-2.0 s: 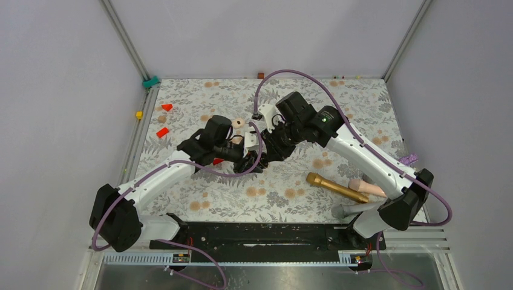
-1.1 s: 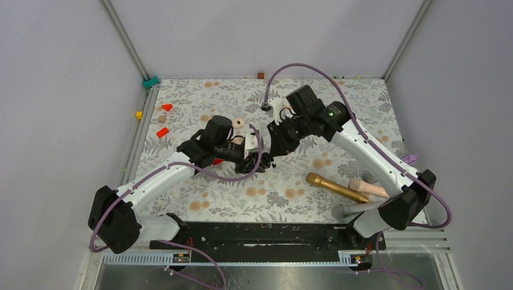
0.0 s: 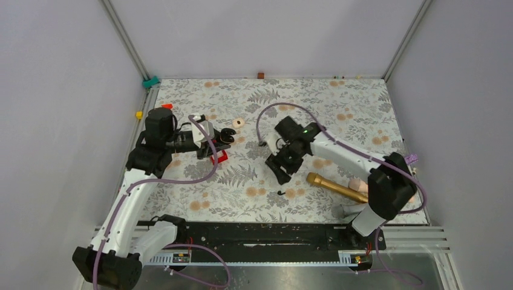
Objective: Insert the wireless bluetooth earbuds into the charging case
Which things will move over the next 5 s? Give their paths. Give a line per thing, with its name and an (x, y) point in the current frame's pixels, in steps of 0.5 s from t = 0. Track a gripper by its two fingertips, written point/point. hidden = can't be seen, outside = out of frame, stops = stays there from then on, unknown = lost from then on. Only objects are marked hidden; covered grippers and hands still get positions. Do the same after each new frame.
robot's right gripper: (280, 184)/(287, 173) (285, 194)/(290, 173) (284, 192)/(287, 171) (270, 181)/(274, 160) (270, 180)/(279, 162) (274, 187)/(282, 181) (273, 190)/(279, 187) (271, 193)/(275, 189) (270, 194)/(273, 190) (271, 180)/(273, 176) (266, 175)/(268, 161)

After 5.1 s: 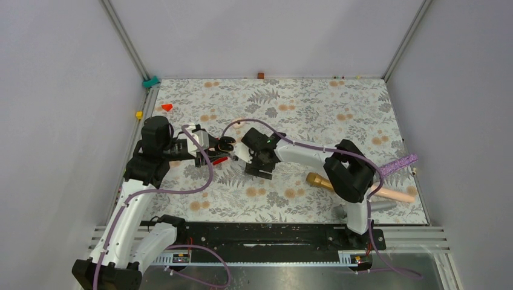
black charging case: (226, 143) (226, 143) (226, 143) (226, 143) (226, 143) (226, 143) (226, 143) (229, 139) (239, 138) (250, 139) (254, 139)
black earbud: hidden hidden (267, 170) (267, 170) (266, 170) (266, 170) (266, 170) (269, 160) (268, 147) (266, 136) (263, 135)
robot's left gripper: (229, 146)/(230, 152) (229, 146)/(230, 152) (229, 146)/(230, 152) (229, 146)/(230, 153) (229, 146)/(230, 153) (230, 146)/(230, 153) (230, 146)/(230, 153) (232, 145)/(233, 151) (244, 140)/(246, 145) (252, 143)/(254, 148) (256, 144)/(257, 149)
robot's right gripper: (266, 176)/(270, 159) (270, 162)/(280, 156) (268, 171)/(276, 170) (266, 170)/(272, 170) (268, 170)/(270, 170) (267, 168)/(271, 168) (267, 168)/(270, 168) (270, 163)/(272, 162) (281, 129)/(284, 127) (271, 127)/(273, 126) (263, 137)/(265, 135)

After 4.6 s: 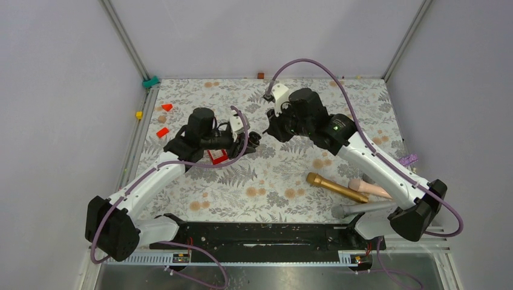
black charging case: (253, 139) (254, 139) (255, 140) (256, 142) (256, 143) (255, 144) (254, 145) (253, 147) (252, 148) (244, 140) (241, 139)
black earbud: (265, 132) (262, 136) (262, 138) (261, 139) hidden hidden hidden hidden (291, 189) (318, 195) hidden
robot's left gripper: (254, 144)/(256, 149) (256, 144)/(258, 149) (257, 144)/(259, 149) (258, 147)/(259, 152) (258, 148)/(259, 153) (257, 150)/(258, 155) (257, 151)/(258, 155) (256, 154)/(257, 159) (256, 153)/(257, 158) (245, 144)/(247, 149) (243, 143)/(244, 148)
robot's right gripper: (268, 131)/(270, 129) (263, 137)/(264, 136) (262, 138)/(264, 136) (261, 138)/(263, 136) (259, 140)/(261, 138) (257, 143)/(259, 141) (257, 143)/(259, 141) (254, 149)/(255, 147) (250, 153)/(251, 150) (289, 151)/(301, 128) (318, 194)/(311, 178)

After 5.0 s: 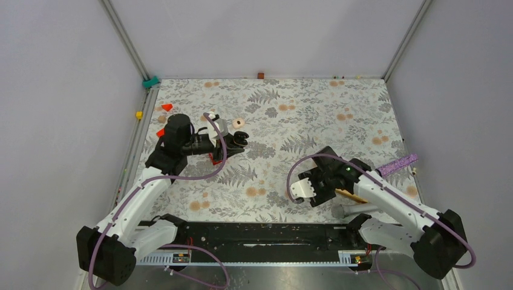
black charging case: (240, 139) (240, 139) (240, 139) (240, 139) (240, 139) (240, 139) (235, 136) (233, 136) (234, 137) (237, 139) (247, 147)
robot's left gripper: (243, 143)/(244, 148) (243, 144)/(245, 149) (243, 144)/(245, 149) (243, 144)/(245, 150) (243, 144)/(245, 150) (243, 144)/(244, 150) (236, 139)/(238, 144) (236, 138)/(238, 143) (235, 137)/(237, 142) (238, 139)/(240, 144) (253, 152)/(253, 157)
robot's right gripper: (318, 195)/(311, 179) (320, 195)/(312, 183) (321, 197)/(314, 187) (322, 200)/(316, 191) (320, 196)/(317, 193) (294, 181)/(292, 177) (276, 167)/(274, 161) (279, 169)/(276, 148) (270, 148)/(281, 139) (269, 153)/(279, 148) (261, 154)/(267, 135)

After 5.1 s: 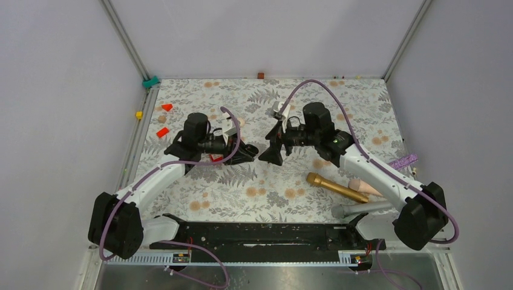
robot's left gripper: (254, 154)/(254, 158) (256, 162)/(256, 166) (257, 164)/(257, 169) (257, 164)/(257, 169) (257, 164)/(257, 169) (257, 164)/(257, 169) (257, 164)/(257, 169) (250, 158)/(251, 162) stops
robot's right gripper: (259, 157)/(265, 138) (257, 158)/(264, 140) (265, 138)/(279, 119) (261, 160)/(267, 139) (258, 161)/(266, 141) (258, 157)/(267, 137) (259, 159)/(268, 138) (269, 136)/(279, 130) (272, 155)/(281, 156) (272, 157)/(280, 159) (268, 159)/(275, 161)

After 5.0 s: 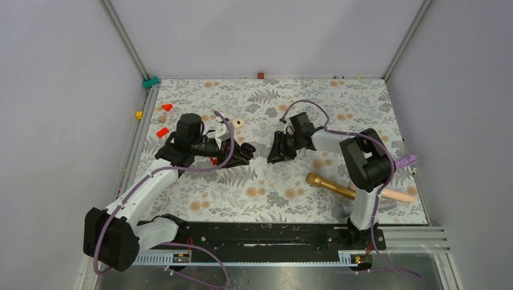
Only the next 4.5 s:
black earbud: (271, 162) (269, 162) (269, 161) (272, 148) (272, 136) (267, 136) (261, 136) (258, 140) hidden hidden
robot's left gripper: (249, 157)/(250, 162) (249, 157)/(249, 162) (249, 156)/(249, 161) (249, 150)/(250, 155) (251, 146)/(252, 151) (252, 149)/(254, 153) (255, 150)/(256, 154) stops
robot's right gripper: (268, 159)/(275, 161) (269, 160)/(274, 160) (269, 160)/(272, 160) (274, 143)/(276, 143) (279, 126)/(281, 124) (271, 132)/(273, 130) (263, 136)/(265, 133) (259, 139)/(261, 136) stops

